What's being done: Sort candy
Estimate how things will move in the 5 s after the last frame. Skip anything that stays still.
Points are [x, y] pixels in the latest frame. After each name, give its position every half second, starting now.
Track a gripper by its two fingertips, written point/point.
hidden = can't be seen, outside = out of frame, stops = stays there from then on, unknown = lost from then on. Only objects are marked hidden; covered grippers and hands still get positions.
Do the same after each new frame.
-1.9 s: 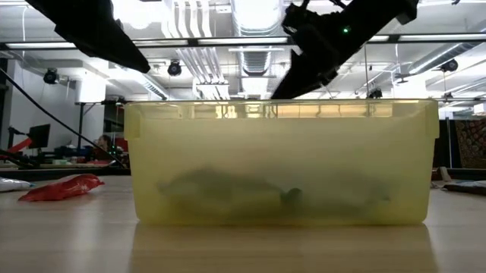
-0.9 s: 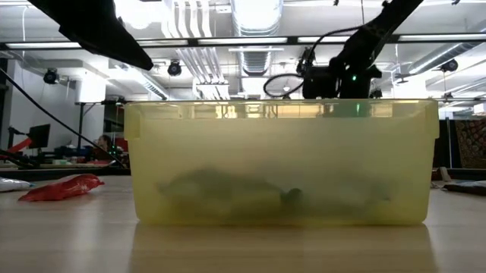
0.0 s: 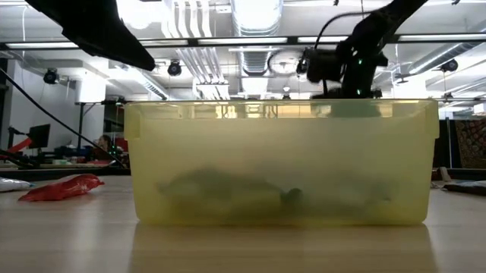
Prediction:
silver candy packet: [9, 184] [9, 184] [9, 184] [9, 184] [12, 181] [15, 177] [61, 136] [172, 39] [218, 100] [241, 184] [241, 190]
robot's left gripper: [153, 66]/[152, 63] [155, 69]/[155, 66] [155, 74]/[155, 72] [13, 135]/[17, 134] outside outside [38, 155]/[38, 155] [182, 35]/[182, 35] [236, 46]/[236, 46] [235, 105]/[235, 104] [212, 84]/[208, 82]
robot's right gripper: [337, 151]/[337, 151] [278, 104]/[278, 104] [275, 121]/[279, 122] [280, 112]/[284, 115] [276, 106]/[278, 110] [276, 107]/[279, 110] [276, 79]/[277, 83] [293, 35]/[291, 43] [323, 30]/[320, 41] [352, 64]/[350, 74] [345, 108]/[346, 109]

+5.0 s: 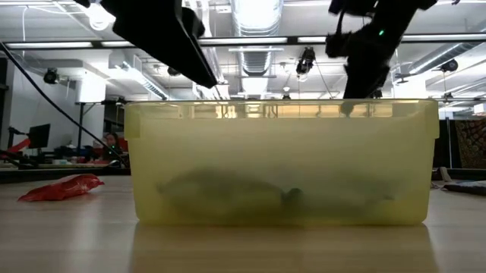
robot's left gripper: [212, 84]/[208, 82] [193, 32]/[191, 27] [183, 15]/[180, 10] [181, 21]/[178, 17] [151, 36]/[148, 31] [124, 58]/[122, 52] [97, 61]/[93, 51] [17, 75]/[9, 58] outside outside outside
robot's right gripper: [345, 108]/[346, 109] [339, 132]/[342, 132] [329, 170]/[326, 167] [329, 179]/[329, 179] [325, 142]/[325, 142] [284, 107]/[284, 107] [277, 106]/[280, 109] [281, 109]/[283, 113] [279, 106]/[280, 110] [279, 106]/[280, 110] [286, 84]/[287, 90]

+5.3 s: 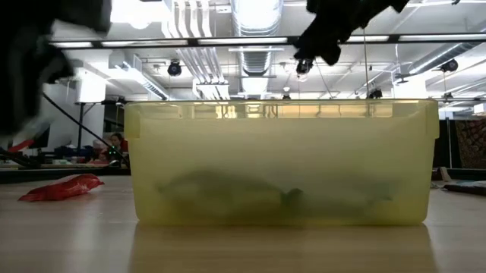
white and blue candy bar: [23, 135] [226, 24] [241, 105] [317, 194] stops
white and blue candy bar: [428, 184] [428, 184] [428, 184] [428, 184] [428, 184] [428, 186] hidden [310, 40] [273, 43] [299, 179] [293, 180]
robot's left gripper: [30, 138]/[20, 135] [252, 2]/outside [255, 74]/[257, 67] [224, 70]/[215, 64] [189, 10]/outside outside outside outside outside [172, 41]/[174, 26] [80, 151]/[91, 151]
robot's right gripper: [297, 46]/[297, 55] [328, 13]/[322, 27] [370, 73]/[370, 84] [397, 135]/[389, 134] [412, 166]/[403, 162] [407, 191]/[401, 187] [379, 166]/[379, 166] [315, 44]/[315, 44] [281, 46]/[279, 49] [284, 33]/[274, 53] [286, 20]/[276, 41]

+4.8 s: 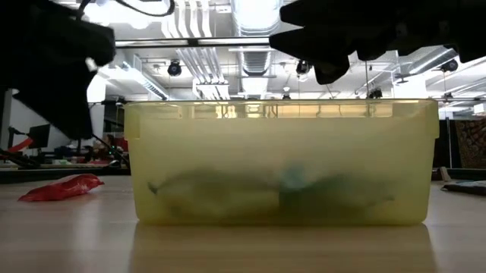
red candy packet: [62, 188] [62, 188] [118, 157] [174, 126] [229, 96] hidden hidden hidden hidden hidden hidden
robot's left gripper: [81, 137]/[92, 137] [56, 177]/[68, 180] [65, 184]/[67, 184] [92, 149]/[92, 149] [216, 90]/[216, 90] [233, 106]/[233, 106] [221, 113]/[221, 113] [210, 139]/[210, 139] [218, 87]/[218, 87] [206, 22]/[206, 22] [173, 1]/[173, 1]
robot's right gripper: [286, 22]/[276, 43] [285, 19]/[275, 38] [285, 18]/[276, 37] [286, 18]/[276, 37] [288, 14]/[278, 32] [365, 55]/[359, 76] [385, 63]/[380, 83] [387, 76]/[382, 94] [406, 97]/[414, 106] [415, 138]/[424, 132] [423, 150]/[432, 142]

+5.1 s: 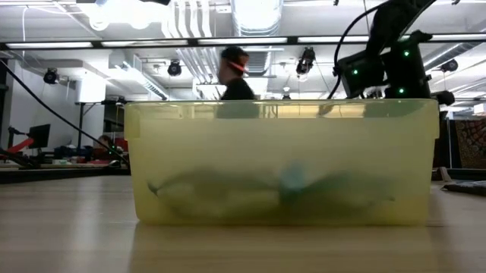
robot's left gripper: [169, 1]/[169, 1] [166, 0]/[166, 0] [166, 0]/[166, 0] outside [166, 2]/[166, 2] [164, 14]/[164, 14] [143, 37]/[143, 37] [32, 83]/[24, 76] outside outside outside
robot's right gripper: [424, 154]/[432, 146] [436, 171]/[441, 166] [429, 157]/[430, 157] [331, 114]/[332, 114] [277, 109]/[277, 109] [270, 131]/[273, 132] [273, 119]/[278, 122] [274, 83]/[277, 88] [274, 55]/[273, 64] [275, 39]/[273, 50] [277, 36]/[274, 47]

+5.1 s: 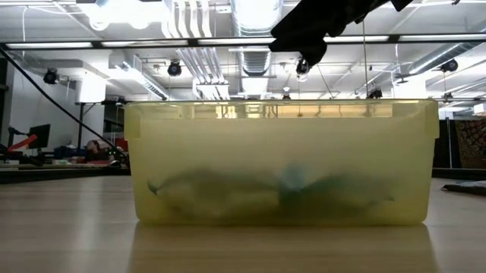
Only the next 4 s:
dark candy bar: hidden [24, 68] [146, 41] [186, 42] [201, 50] [214, 58] [228, 67] hidden hidden
robot's left gripper: outside [22, 80]/[22, 80] [164, 34]/[164, 34] [193, 45]/[193, 45] [198, 37]/[198, 37] [199, 37]/[200, 37] [183, 53]/[188, 54] [174, 61]/[179, 62] [112, 96]/[100, 86]
robot's right gripper: [277, 36]/[274, 47] [277, 22]/[273, 34] [228, 15]/[226, 28] [213, 24]/[214, 36] [213, 32]/[216, 43] [213, 33]/[213, 33] [237, 63]/[237, 63] [276, 123]/[277, 123] [272, 117]/[278, 121]

